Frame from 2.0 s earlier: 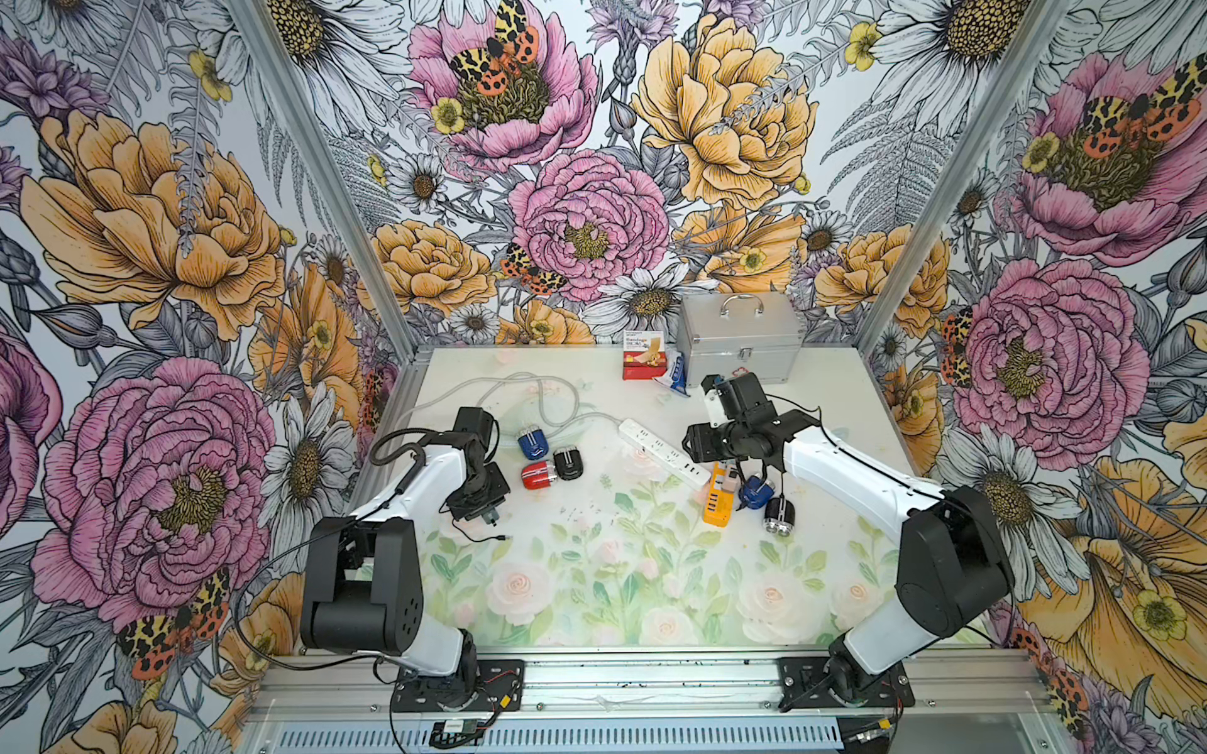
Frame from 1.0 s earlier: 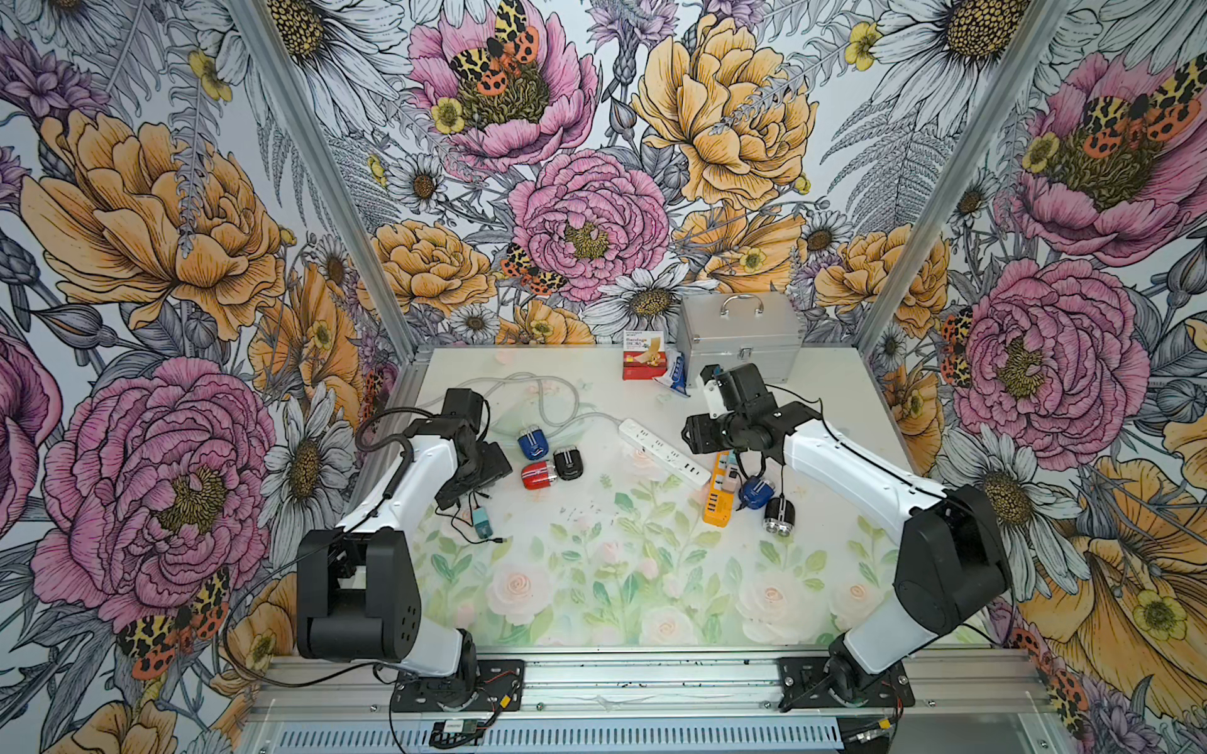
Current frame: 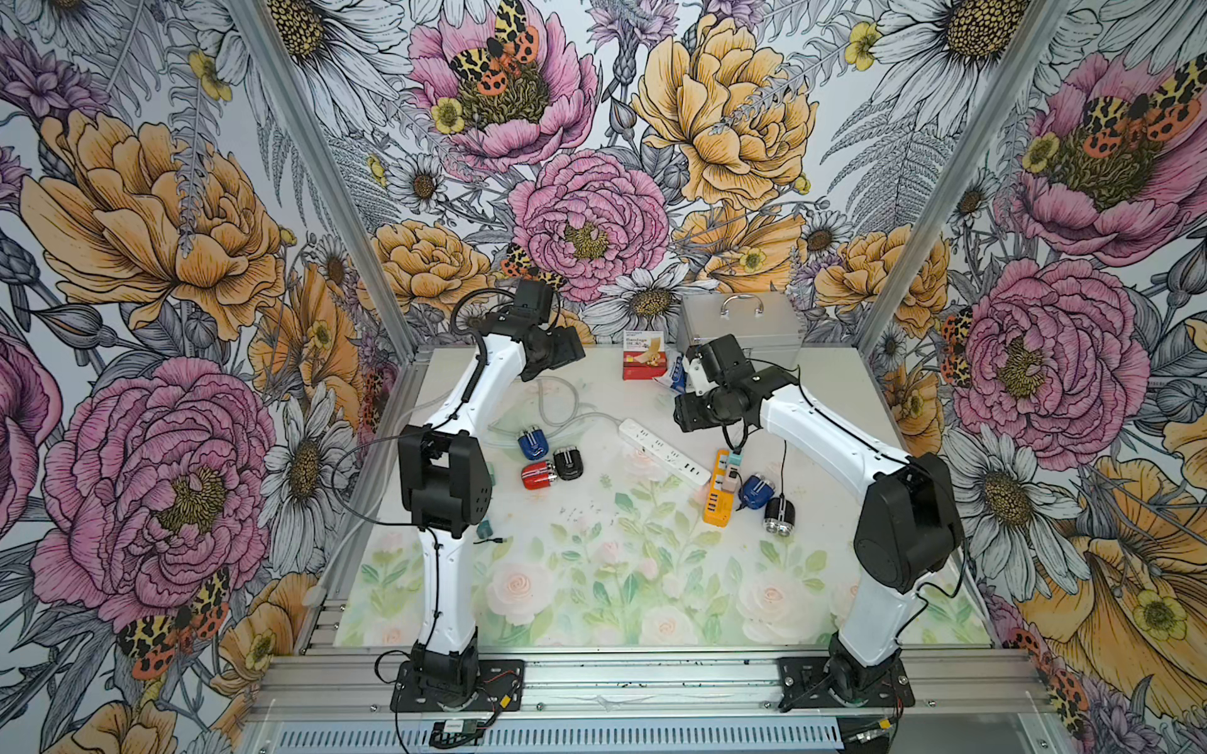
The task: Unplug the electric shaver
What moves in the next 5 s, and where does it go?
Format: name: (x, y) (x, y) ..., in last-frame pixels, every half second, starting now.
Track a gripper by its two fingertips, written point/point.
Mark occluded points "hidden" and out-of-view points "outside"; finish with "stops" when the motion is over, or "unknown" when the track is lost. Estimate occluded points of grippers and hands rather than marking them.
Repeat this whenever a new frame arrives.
white power strip: (664, 452) (664, 452) (664, 452) (664, 452) (663, 453) (660, 456) (648, 468) stops
orange power strip: (720, 488) (720, 488) (720, 488) (720, 488) (721, 488) (719, 487) (695, 492) stops
pink charger with black cable: (730, 483) (730, 483) (730, 483) (730, 483) (730, 482) (728, 481) (703, 485) stops
robot's left gripper: (543, 367)/(580, 352) (609, 393)/(642, 377) (641, 416)/(675, 401) (641, 414)/(675, 400) (634, 411)/(668, 397) (632, 407)/(666, 392) (632, 409)/(664, 394) (626, 436)/(654, 422) (640, 446)/(665, 436) (651, 457)/(675, 449) (653, 461)/(676, 455)
robot's right gripper: (676, 417)/(703, 412) (708, 442)/(737, 436) (723, 467)/(753, 466) (720, 478)/(744, 480) (721, 476)/(738, 477) (724, 474)/(736, 475) (697, 481)/(709, 478) stops

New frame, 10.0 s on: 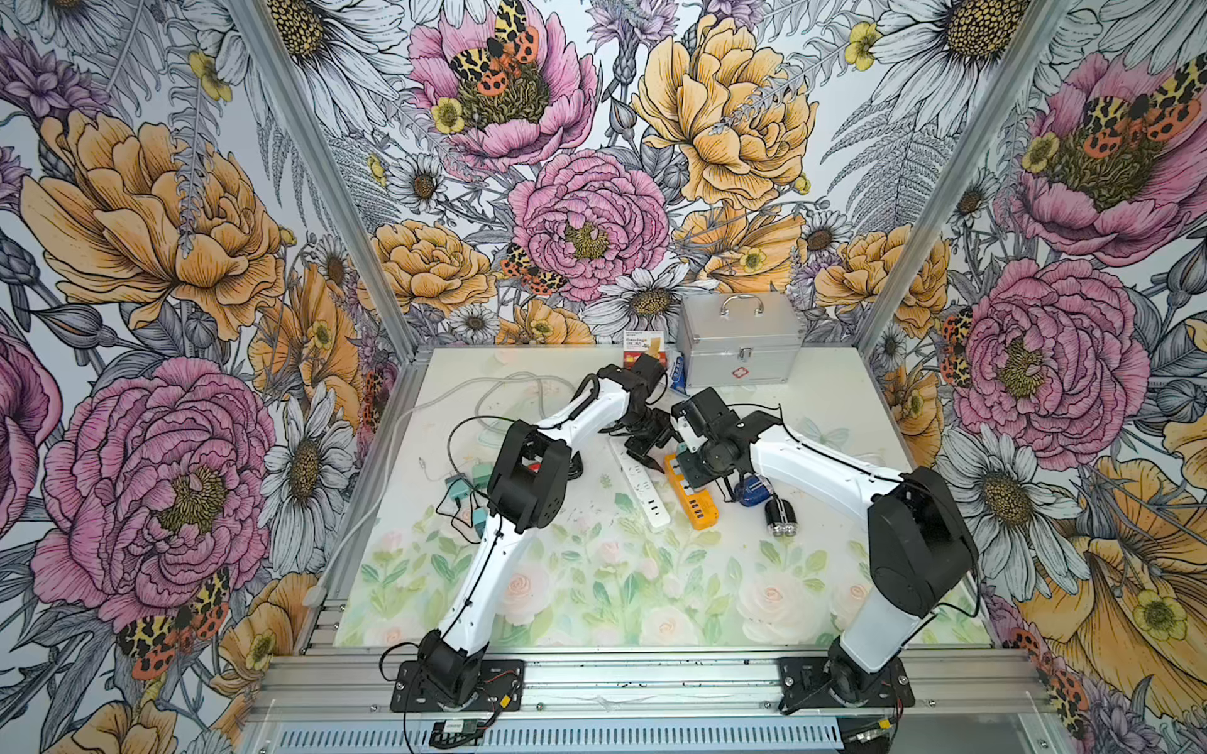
robot's left gripper: (665, 471)/(685, 446) (663, 471)/(682, 446) (628, 453)/(651, 435) (634, 469)/(659, 460) (642, 489)/(667, 481) (658, 519)/(684, 511) (671, 524)/(699, 514) (676, 524)/(704, 513) (688, 525)/(712, 515) (692, 527)/(711, 517) (698, 529)/(715, 519)

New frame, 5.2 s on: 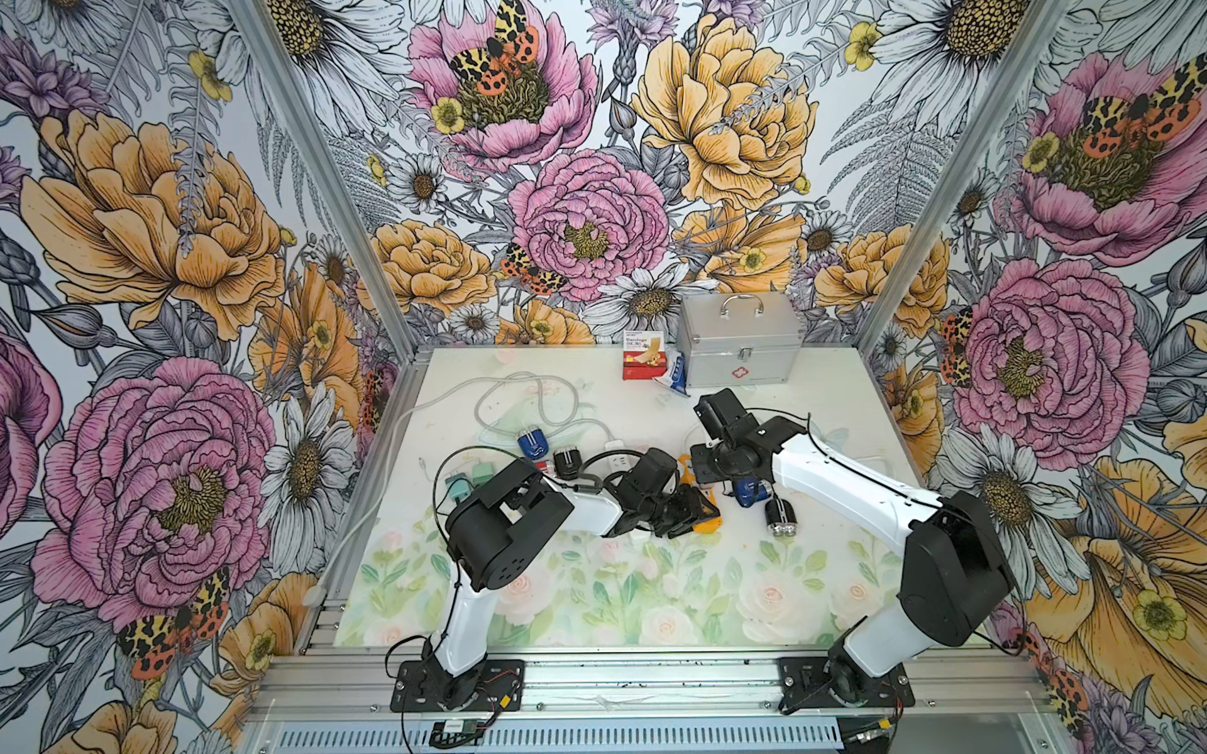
pink charger with black cable: (709, 486) (713, 501) (719, 520) (713, 536) (707, 565) (715, 572) stops
robot's left gripper: (700, 529)/(717, 519) (694, 534)/(719, 524) (669, 534)/(701, 526) (638, 527)/(674, 522) (627, 512)/(663, 509) (625, 499)/(662, 497) (629, 488)/(666, 491) (635, 481)/(672, 486) stops
robot's right gripper: (700, 466)/(711, 464) (708, 471)/(720, 469) (712, 511)/(723, 508) (711, 537)/(721, 534) (695, 557)/(704, 553) (690, 552)/(712, 545) (710, 501)/(740, 502) (734, 511)/(763, 521) (731, 498)/(765, 511) stops

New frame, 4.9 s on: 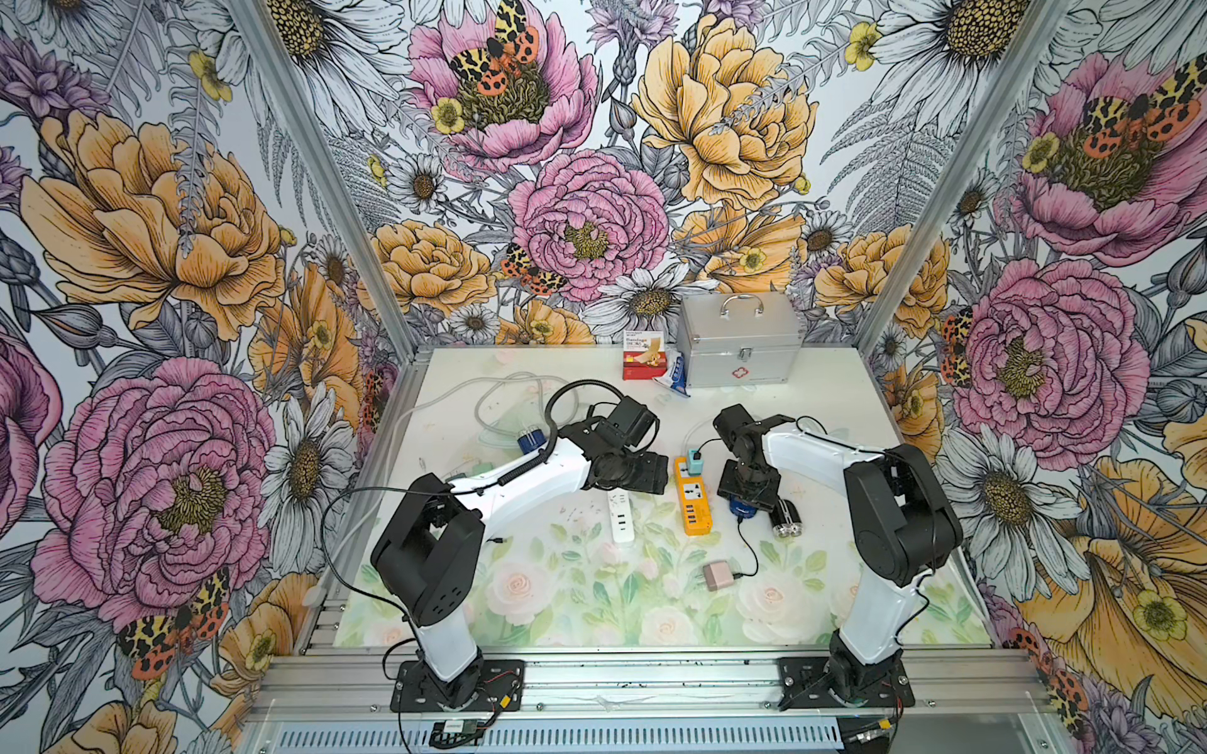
robot's left gripper: (630, 476)/(667, 481) (662, 481)/(698, 489) (695, 511)/(723, 514) (718, 523)/(739, 527) (728, 518)/(746, 523) (728, 525)/(746, 530) (730, 531)/(747, 537) (722, 534)/(740, 542) (731, 523)/(749, 532) (751, 518)/(767, 525) (743, 522)/(759, 529)

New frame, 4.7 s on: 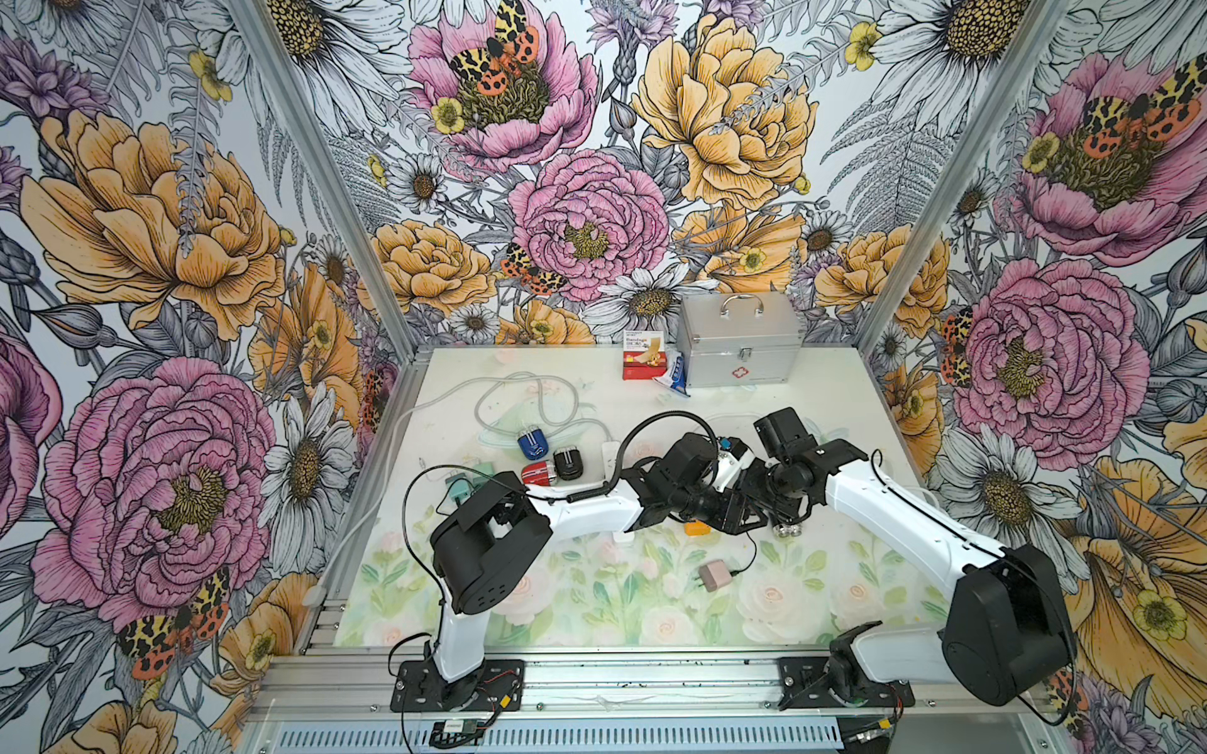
blue electric shaver: (749, 500) (752, 500) (752, 499) (752, 497) (752, 495) (752, 493) (759, 481) (767, 466) (763, 447) (711, 420) (647, 403)
robot's left gripper: (751, 517)/(767, 524) (742, 522)/(758, 529) (742, 521)/(755, 525) (750, 517)/(755, 518) (751, 516)/(753, 516) (752, 516)/(754, 517) (750, 518)/(751, 518) (749, 512)/(751, 513) (726, 509)/(749, 513) (658, 426)/(690, 424) (527, 413)/(559, 399)
robot's right gripper: (735, 489)/(761, 503) (736, 486)/(762, 500) (736, 485)/(762, 499) (736, 484)/(761, 499) (737, 481)/(762, 497) (743, 480)/(767, 497) (751, 463)/(776, 480) (754, 455)/(779, 472) (756, 437)/(781, 451) (708, 402)/(733, 412) (602, 412)/(627, 413)

